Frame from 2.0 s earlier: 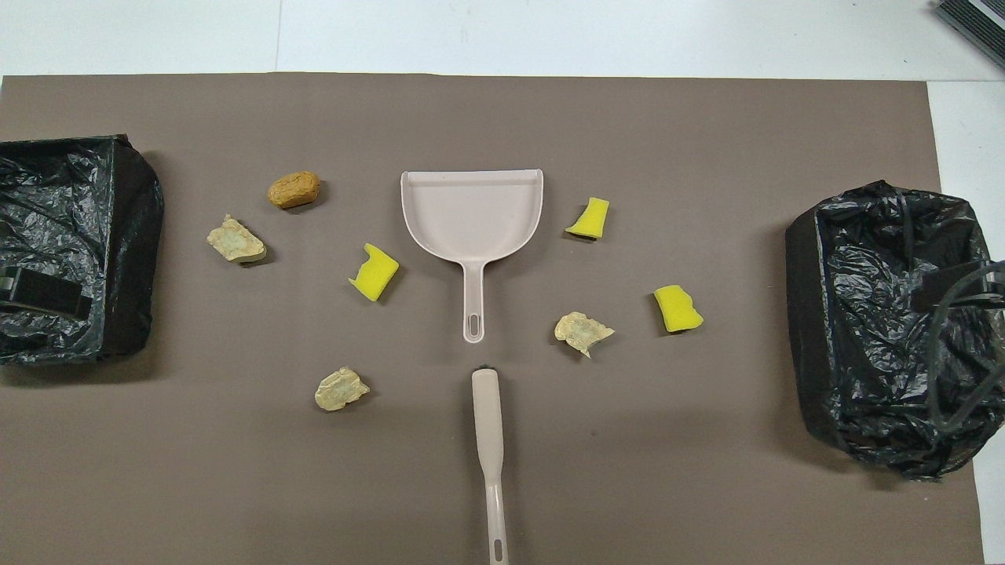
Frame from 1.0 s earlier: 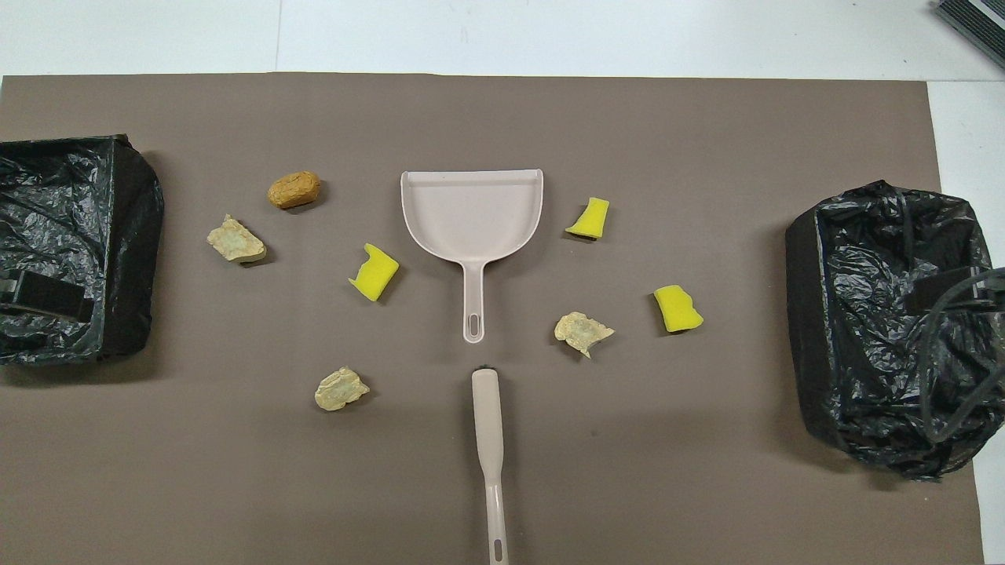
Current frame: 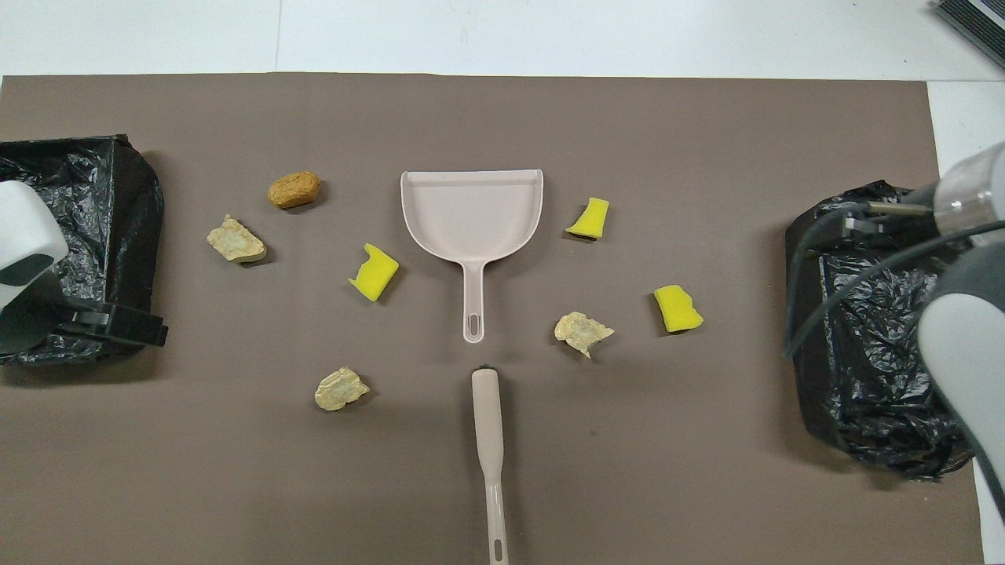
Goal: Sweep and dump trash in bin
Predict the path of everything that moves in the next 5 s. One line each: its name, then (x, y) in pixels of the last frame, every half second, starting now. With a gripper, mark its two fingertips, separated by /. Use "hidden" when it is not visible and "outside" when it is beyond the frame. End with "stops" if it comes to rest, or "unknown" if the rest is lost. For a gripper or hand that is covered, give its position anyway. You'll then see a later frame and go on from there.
beige dustpan: (473, 232) (473, 232) (473, 232) (473, 232) (473, 232) (490, 226) (533, 189) (582, 188) (586, 223) (554, 237) (515, 276)
beige hand brush: (490, 461) (490, 461) (490, 461) (490, 461) (490, 462) (481, 465) (449, 467) (391, 437) (280, 360) (215, 324) (181, 274)
robot's left gripper: (214, 355)/(141, 344) (333, 385)/(263, 374) (442, 440)/(380, 424) (493, 491)/(433, 474) (512, 500)/(455, 488) (493, 493)/(477, 490) (468, 502)/(451, 500) (399, 476)/(382, 476) (299, 392)/(280, 394) (181, 329)/(162, 330) (214, 278)/(198, 274)
robot's right gripper: (786, 230)/(713, 216) (636, 233)/(574, 213) (554, 267)/(493, 250) (498, 282)/(442, 268) (480, 294)/(445, 287) (485, 291)/(465, 289) (549, 257)/(528, 258) (659, 237)/(642, 251) (675, 241)/(667, 261) (606, 262)/(602, 282) (586, 279)/(583, 300)

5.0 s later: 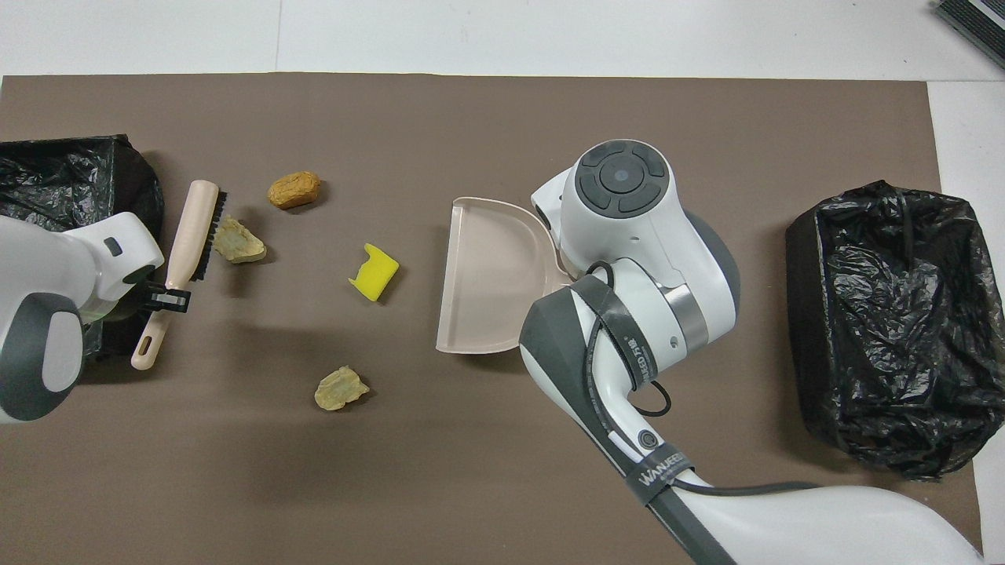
beige dustpan: (512, 279) (504, 282) (495, 288) stops
beige hand brush: (179, 270) (250, 240) (348, 280) (411, 325) (414, 332) (375, 268) (366, 244) (352, 304) (346, 276) (359, 247) (373, 226)
brown nugget: (294, 190) (318, 190) (409, 206) (429, 200) (424, 197) (424, 197) (427, 198) stops
angular pale bread scrap: (236, 240) (276, 231) (368, 272) (442, 310) (456, 317) stops
notched yellow sponge piece: (374, 273) (374, 273) (404, 287) (481, 303) (504, 305) stops
robot's left gripper: (218, 274)/(203, 270) (285, 275)/(271, 268) (344, 310)/(331, 302) (416, 359)/(403, 351) (363, 341)/(346, 335) (337, 286)/(322, 281) (362, 278)/(349, 272) (338, 332)/(326, 322) (335, 283)/(322, 274) (376, 254)/(362, 246) (347, 292)/(333, 285)
robot's right gripper: (585, 280)/(582, 301) (569, 285)/(565, 304) (561, 289)/(558, 308) (563, 290)/(559, 309) (563, 290)/(559, 309) (566, 296)/(561, 315) (566, 296)/(561, 315) (566, 296)/(561, 315) (566, 296)/(561, 315) (569, 302)/(563, 320) (571, 307)/(562, 324)

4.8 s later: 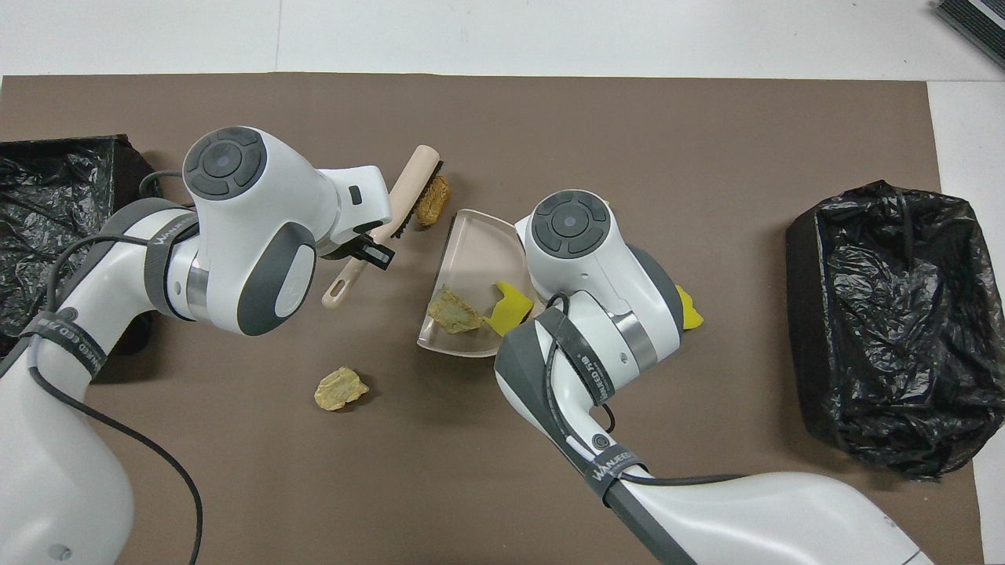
beige dustpan: (496, 290) (497, 287) (498, 286) (493, 288) (488, 290) (488, 290) (488, 290) (491, 298) (495, 320) stops
beige hand brush: (385, 223) (350, 231) (336, 232) (366, 244) (405, 304) (392, 327) (346, 321) (269, 421) (306, 446) (344, 434) (385, 411)
brown nugget: (432, 199) (435, 201) (437, 202) (441, 210) (471, 255) (481, 277) (479, 278) (479, 290) (482, 311) stops
angular pale bread scrap: (454, 312) (456, 305) (456, 300) (451, 301) (448, 305) (447, 306) (446, 306) (455, 327) (461, 352) stops
rounded pale bread scrap: (341, 389) (341, 389) (341, 389) (341, 389) (341, 389) (341, 389) (341, 389) (341, 389) (346, 385) (372, 375) (408, 359)
notched yellow sponge piece: (509, 308) (509, 306) (508, 304) (502, 308) (498, 313) (498, 314) (498, 314) (507, 318) (510, 332) stops
robot's left gripper: (361, 274)/(348, 267) (327, 292)/(313, 284) (329, 255)/(316, 248) (374, 281)/(361, 273) (385, 343)/(374, 332) (390, 360)/(377, 348) (302, 384)/(283, 381) (268, 463)/(248, 467) (325, 472)/(308, 477) (372, 449)/(357, 455) (408, 429)/(393, 434)

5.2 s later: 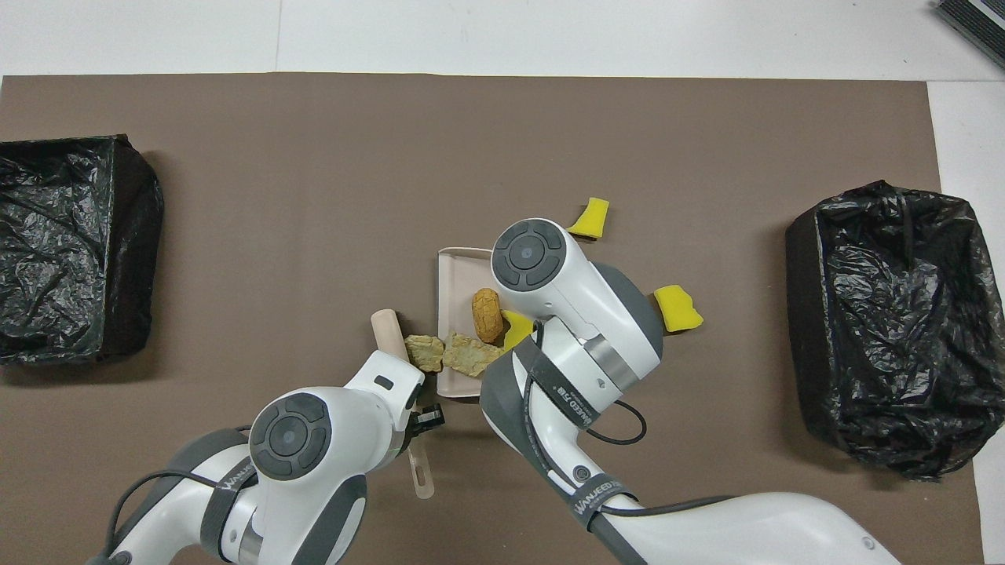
beige dustpan: (501, 322) (506, 322) (506, 322) (506, 322) (509, 307) (567, 276) (726, 269) (972, 290) (971, 304) (966, 313) (990, 301)
beige hand brush: (402, 400) (460, 386) (468, 355) (458, 335) (400, 321) (289, 299) (279, 299) (278, 304) (357, 379) (417, 429) (427, 440)
brown nugget: (487, 314) (493, 315) (493, 311) (492, 311) (496, 296) (556, 265) (712, 260) (972, 274) (936, 284) (883, 286) (878, 284)
angular pale bread scrap: (470, 355) (494, 352) (495, 349) hidden hidden (535, 306) (687, 303) (944, 318) (924, 329) (852, 334) (848, 334)
rounded pale bread scrap: (422, 353) (472, 339) hidden hidden hidden (518, 271) (671, 258) (916, 271) (852, 288) stops
notched yellow sponge piece: (517, 333) (523, 330) (523, 330) (523, 330) (526, 320) (583, 302) (740, 303) (997, 324) (970, 304) (896, 321) (891, 318)
robot's left gripper: (421, 421)/(405, 426) (475, 408)/(459, 412) (488, 382)/(472, 387) (480, 358)/(464, 364) (379, 331)/(361, 337) (285, 326)/(267, 330) (286, 328)/(268, 332) (288, 335)/(270, 339) (365, 407)/(347, 408) (431, 455)/(414, 457) (441, 467)/(425, 469)
robot's right gripper: (578, 311)/(577, 331) (580, 312)/(579, 332) (580, 312)/(579, 332) (580, 313)/(580, 332) (585, 309)/(583, 328) (632, 288)/(627, 309) (840, 294)/(836, 317) outside outside outside outside

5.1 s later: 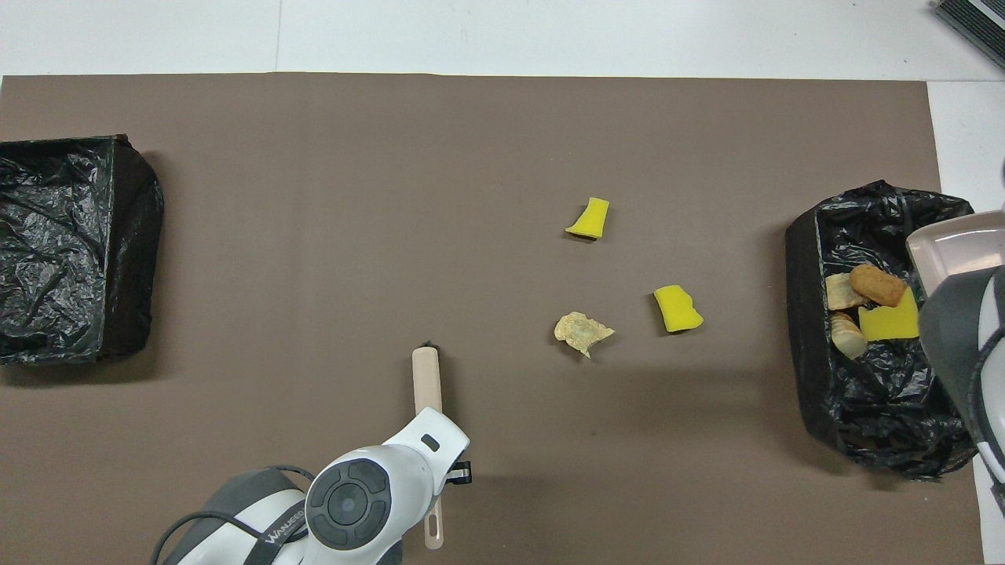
beige dustpan: (996, 298) (877, 254) (705, 196) (596, 173) (547, 157) (451, 208) (451, 221) (452, 231) stops
robot's left gripper: (441, 467)/(424, 469) (433, 432)/(372, 444) (335, 364)/(269, 370) (249, 322)/(182, 321) (217, 318)/(143, 313) (186, 313)/(108, 310) (149, 303)/(67, 302) (142, 297)/(56, 295) (140, 296)/(53, 293) stops
robot's right gripper: outside outside/(1001, 291) (770, 257)/(752, 277) (635, 237)/(615, 250) (505, 253)/(484, 256) (451, 290)/(431, 288) (454, 302)/(434, 300) (467, 295)/(430, 294) (482, 308)/(418, 308) (460, 439)/(393, 438) (456, 515)/(393, 518)

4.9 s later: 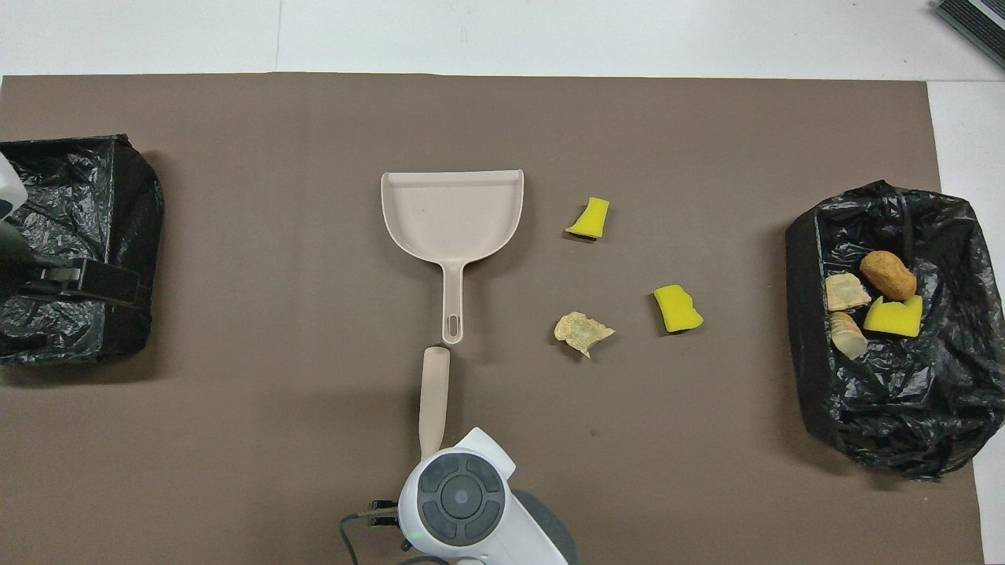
beige hand brush: (430, 443) (430, 443) (429, 442) (423, 456) (480, 488) (523, 499) (759, 346) (744, 333) (674, 341) (636, 337) (653, 325)
blocky yellow sponge piece: (677, 308) (677, 308) (677, 308) (677, 308) (677, 308) (677, 308) (677, 308) (670, 305) (639, 298) (595, 293) (595, 293)
robot's left gripper: (134, 295)/(47, 292) (128, 297)/(42, 292) (111, 296)/(24, 293) (97, 306)/(9, 304) (94, 310)/(5, 308) (104, 309)/(16, 306) (274, 289)/(198, 281) (416, 292)/(353, 286) (479, 300)/(422, 299) (476, 304)/(434, 306) (465, 309)/(446, 310)
robot's right gripper: (458, 511)/(394, 514) (458, 506)/(398, 510) (436, 505)/(417, 506) (434, 511)/(416, 513) outside (682, 508)/(660, 512) (793, 390)/(774, 391) (766, 392)/(748, 394) (682, 396)/(665, 397) (650, 396)/(634, 398) (719, 314)/(705, 325)

